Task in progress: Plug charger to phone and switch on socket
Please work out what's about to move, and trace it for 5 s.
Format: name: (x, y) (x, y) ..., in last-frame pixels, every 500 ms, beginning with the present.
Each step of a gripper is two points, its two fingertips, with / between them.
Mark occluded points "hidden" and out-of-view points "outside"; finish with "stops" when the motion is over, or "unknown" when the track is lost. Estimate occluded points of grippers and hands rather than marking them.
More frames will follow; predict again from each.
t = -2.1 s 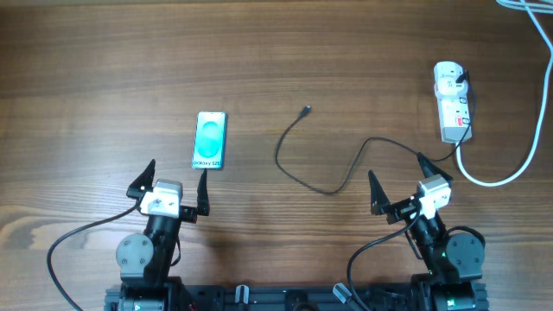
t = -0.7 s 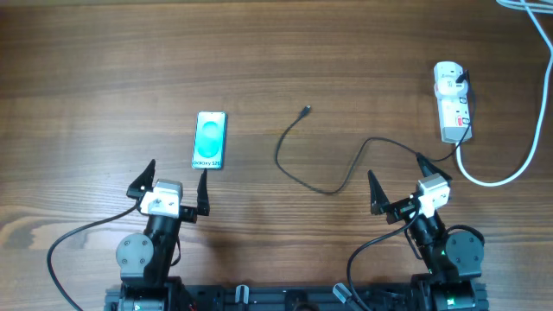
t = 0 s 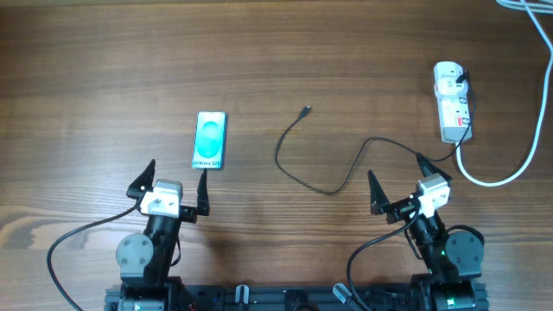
robot's left gripper: (155, 161)/(203, 169) (149, 160)/(197, 165) (153, 131)/(201, 139) (173, 108)/(214, 106) (183, 128)/(221, 125) (189, 141)/(224, 138) (189, 140)/(227, 138) (194, 138)/(226, 136) (196, 139)/(223, 137) (193, 147)/(226, 144) (198, 144)/(222, 142)

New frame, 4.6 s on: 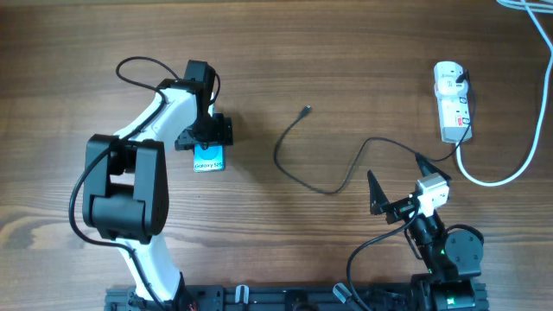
blue Galaxy S25 phone: (208, 143) (209, 141) (209, 135) (208, 128) (236, 125) (244, 114) (240, 104) (231, 113) (227, 129) (222, 133) (217, 136)
robot's left gripper: (193, 146)/(226, 144) (198, 143)/(221, 141) (198, 134)/(221, 132) (196, 126)/(220, 123) (231, 134)/(248, 117) (262, 127)/(270, 102) (232, 116)/(232, 88) (235, 127)/(238, 99) (221, 143)/(230, 119) (208, 146)/(220, 123) (213, 147)/(226, 125)
robot's right gripper: (370, 172)/(414, 155) (370, 172)/(414, 155) (370, 172)/(414, 155) (370, 172)/(414, 155) (370, 172)/(414, 155) (370, 172)/(414, 155) (370, 172)/(414, 155) (370, 172)/(414, 155) (372, 169)/(415, 154) (356, 174)/(389, 156) (334, 137)/(353, 133)

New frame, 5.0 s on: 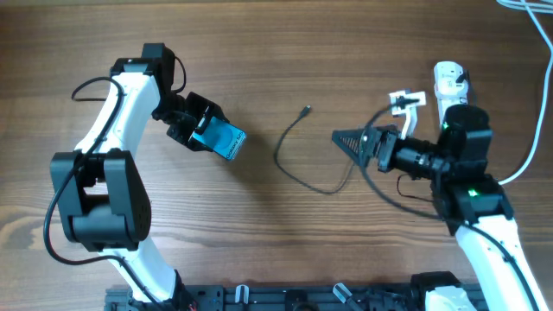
blue Galaxy S25 phone: (217, 136) (244, 139) (265, 143) (278, 148) (281, 150) (282, 150) (282, 149) (301, 136) (334, 95) (318, 81) (315, 81)
robot's left gripper: (213, 147)/(226, 125) (234, 145)/(244, 121) (266, 150)/(280, 129) (273, 154)/(287, 132) (275, 159)/(288, 137) (275, 159)/(288, 137) (275, 158)/(289, 136) (277, 146)/(294, 124) (307, 91)/(312, 76) (315, 86)/(320, 74) (316, 76)/(316, 75)
robot's right gripper: (334, 137)/(353, 133) (312, 135)/(331, 149) (297, 146)/(319, 159) (284, 145)/(297, 152) (285, 142)/(294, 147) (286, 143)/(292, 146) (287, 142)/(288, 143) (315, 132)/(316, 133) (349, 86)/(349, 87) (326, 80)/(326, 81) (324, 81)/(324, 83)

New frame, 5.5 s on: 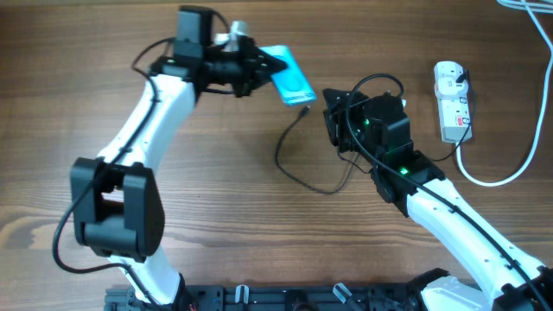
blue Galaxy S25 phone: (287, 75) (234, 67) (221, 65) (221, 65) (221, 65) (221, 65) (222, 67) (223, 69) (226, 70) (233, 73) (241, 75)
black charger cable plug: (305, 111) (305, 111) (305, 111) (305, 111) hidden hidden hidden hidden (293, 114) (270, 126) (255, 127)
robot's left gripper: (285, 68)/(286, 67) (222, 58)/(222, 57) (220, 57)/(220, 56) (220, 57)/(220, 56) (220, 57)/(220, 57) (220, 57)/(220, 57) (220, 58)/(220, 57) (220, 63)/(220, 62) (227, 61)/(227, 61) (227, 61)/(227, 61) (249, 67)/(248, 67)
robot's right gripper: (327, 92)/(328, 110) (313, 136)/(333, 146) (305, 103)/(324, 109) (300, 109)/(310, 114) (299, 111)/(302, 113) (320, 128)/(321, 128) (323, 134)/(325, 134) (319, 132)/(319, 132) (289, 120)/(290, 120) (265, 145)/(265, 145) (256, 135)/(256, 135)

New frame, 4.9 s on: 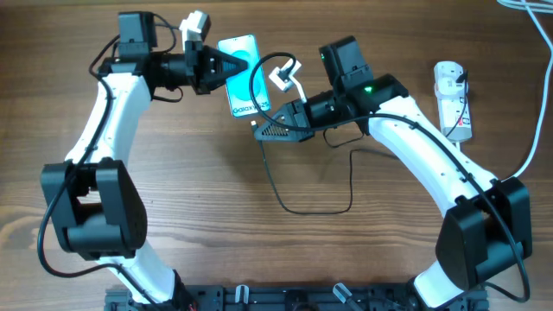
blue Galaxy S25 phone: (244, 76) (233, 70) (229, 66) (229, 64) (234, 64) (236, 63) (233, 60) (230, 57) (224, 54) (208, 47) (208, 46)
black charger cable plug: (255, 129) (257, 122) (248, 120) (241, 118) (244, 114) (249, 110) (247, 106) (246, 102) (248, 98) (294, 101) (323, 119)
robot's left gripper: (246, 66)/(246, 66) (245, 63)/(244, 63) (230, 58)/(230, 58) (230, 54)/(230, 54) (239, 56)/(239, 55) (239, 54)/(239, 54) (237, 53)/(237, 52) (233, 49)/(233, 49) (232, 48)/(231, 48) (202, 36)/(202, 35) (203, 35)/(203, 35)
robot's right gripper: (256, 136)/(256, 136) (255, 131)/(255, 131) (259, 119)/(259, 118) (242, 124)/(242, 124) (245, 119)/(245, 119) (251, 115)/(251, 115) (250, 111)/(250, 111) (248, 103)/(248, 103) (242, 97)/(242, 97) (305, 96)/(305, 96) (323, 131)/(323, 131)

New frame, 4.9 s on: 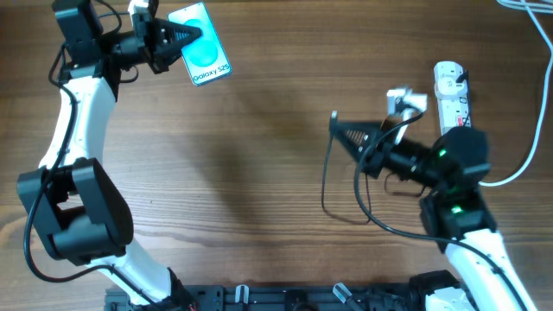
blue Galaxy S25 phone: (200, 44) (241, 52) (259, 56) (257, 54) (258, 54) (260, 55) (263, 57) (263, 57) (264, 57) (265, 67) (262, 90)
black charger cable plug: (334, 120) (282, 114) (269, 112) (269, 113) (270, 108) (270, 106) (270, 107) (270, 106) (272, 105) (271, 113) (268, 132)
robot's left gripper: (201, 35)/(201, 34) (253, 45)/(252, 45) (263, 48)/(263, 47) (259, 44)/(259, 44) (259, 44)/(259, 44) (261, 45)/(261, 45) (266, 49)/(266, 48) (267, 49)/(267, 48) (268, 47)/(268, 47) (261, 48)/(261, 47) (248, 84)/(249, 84)
robot's right gripper: (332, 126)/(332, 126) (274, 120)/(274, 120) (269, 116)/(269, 116) (271, 120)/(271, 120) (271, 112)/(271, 112) (270, 112)/(271, 112) (270, 112)/(271, 112) (271, 111)/(271, 111) (273, 106)/(273, 106) (276, 108)/(279, 110) (284, 122)/(293, 127)

